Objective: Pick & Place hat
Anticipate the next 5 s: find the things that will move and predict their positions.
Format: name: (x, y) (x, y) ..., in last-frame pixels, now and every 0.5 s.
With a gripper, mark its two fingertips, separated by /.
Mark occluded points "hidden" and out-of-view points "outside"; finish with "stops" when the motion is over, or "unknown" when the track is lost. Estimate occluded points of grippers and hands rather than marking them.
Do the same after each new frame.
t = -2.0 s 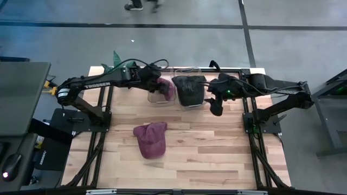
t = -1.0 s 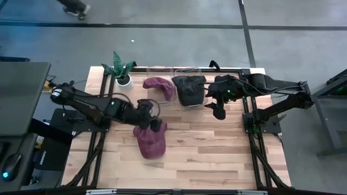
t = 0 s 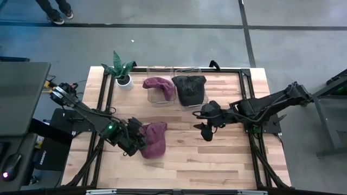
maroon baseball cap: (151, 139) (151, 139) (151, 139) (151, 139) (151, 139) (151, 138) (151, 137) (153, 137) (155, 136) (158, 139) (166, 145)
robot's left gripper: (140, 131)/(145, 135) (147, 126)/(151, 131) (153, 121)/(157, 124) (153, 120)/(159, 125) (154, 124)/(160, 131) (154, 125)/(159, 130) (155, 129)/(155, 129) (158, 128)/(158, 128) (160, 128)/(160, 128) (161, 138)/(161, 138) (166, 143)/(166, 143)
robot's right gripper: (194, 127)/(197, 119) (194, 129)/(197, 122) (195, 130)/(197, 122) (195, 130)/(197, 123) (195, 130)/(197, 122) (195, 130)/(197, 122) (195, 129)/(197, 122) (195, 130)/(197, 122) (195, 131)/(196, 123) (191, 124)/(191, 114) (190, 122)/(188, 113)

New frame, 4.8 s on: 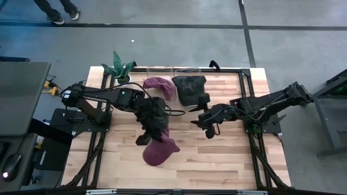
maroon baseball cap: (160, 145) (175, 146) (176, 145) (178, 145) (181, 146) (183, 145) (183, 145) (184, 131) (184, 118) (185, 112) (185, 106)
robot's left gripper: (162, 142)/(162, 142) (173, 144)/(173, 144) (176, 142)/(176, 142) (177, 142)/(177, 142) (178, 142)/(178, 142) (180, 142)/(180, 142) (181, 140)/(181, 140) (187, 131)/(187, 131) (188, 128)/(187, 134) (184, 125)/(187, 130) (181, 124)/(185, 128)
robot's right gripper: (191, 122)/(189, 112) (188, 123)/(186, 114) (186, 131)/(183, 121) (182, 127)/(179, 118) (182, 127)/(180, 118) (182, 124)/(181, 121) (182, 122)/(182, 122) (183, 119)/(183, 119) (184, 118)/(184, 118) (185, 111)/(185, 111) (188, 98)/(188, 98)

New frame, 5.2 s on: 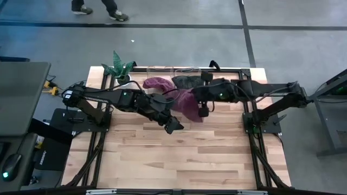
maroon baseball cap: (185, 103) (185, 88) (184, 88) (183, 88) (183, 86) (181, 79) (180, 74) (173, 69) (167, 65) (164, 65) (164, 55)
robot's left gripper: (179, 123)/(184, 127) (180, 124)/(183, 128) (182, 123)/(185, 127) (182, 123)/(185, 127) (182, 109)/(186, 114) (179, 89)/(189, 98) (179, 83)/(191, 91) (176, 78)/(189, 87) (174, 77)/(187, 85) (172, 74)/(185, 82) (167, 72)/(181, 78)
robot's right gripper: (188, 95)/(188, 94) (191, 77)/(191, 77) (190, 75)/(190, 75) (189, 76)/(189, 76) (188, 75)/(188, 75) (186, 67)/(186, 67) (189, 58)/(189, 58) (179, 55)/(179, 55) (175, 49)/(175, 49) (171, 53)/(171, 53) (174, 43)/(174, 43)

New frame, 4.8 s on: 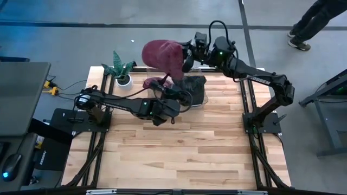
maroon baseball cap: (164, 56) (165, 53) (164, 53) (162, 56) (162, 58) (163, 58) (163, 58) (162, 58) (170, 63) (175, 66) (174, 65)
robot's left gripper: (169, 73)/(182, 79) (168, 72)/(182, 78) (167, 67)/(181, 72) (165, 65)/(178, 69) (168, 66)/(175, 68) (171, 67)/(172, 67) (171, 67)/(171, 67) (170, 67)/(170, 67) (170, 67)/(170, 67) (170, 67)/(170, 67) (168, 64)/(168, 64)
robot's right gripper: (173, 44)/(173, 44) (176, 38)/(176, 38) (173, 41)/(173, 41) (172, 45)/(172, 45) (171, 46)/(171, 46) (171, 47)/(171, 47) (170, 48)/(171, 48) (169, 52)/(172, 46) (178, 55)/(180, 47) (200, 57)/(202, 49) (215, 64)/(215, 63)

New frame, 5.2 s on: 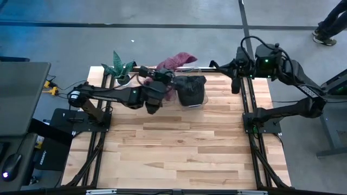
maroon baseball cap: (175, 63) (172, 71) (169, 70) (165, 69) (162, 68) (163, 73) (163, 73) (163, 67) (162, 69) (161, 72) (160, 74)
robot's left gripper: (168, 62)/(168, 62) (164, 64)/(164, 64) (156, 69)/(156, 69) (155, 61)/(155, 61) (159, 61)/(159, 61) (161, 65)/(161, 65) (162, 66)/(162, 66) (162, 59)/(162, 59) (160, 64)/(160, 64) (157, 73)/(157, 73) (152, 74)/(152, 74)

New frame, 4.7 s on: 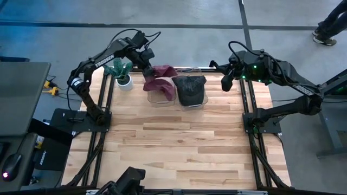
maroon baseball cap: (160, 73) (159, 74) (158, 75) (156, 75) (155, 76) (155, 76) (154, 77) (156, 80) (157, 83) (156, 85) (156, 86)
crumpled maroon cap: (160, 88) (160, 89) (160, 90) (160, 91) (158, 92) (156, 94) stops
clear plastic container: (161, 86) (161, 87) (160, 87) (159, 88) (157, 89) (156, 90) stops
robot's left gripper: (154, 72)/(154, 72) (152, 79)/(152, 79) (152, 76)/(152, 76) (148, 82)/(148, 82) (145, 87)/(145, 87) (144, 72)/(144, 72) (148, 72)/(148, 72) (152, 77)/(152, 77) (154, 77)/(154, 77) (151, 77)/(151, 77) (148, 81)/(148, 81)

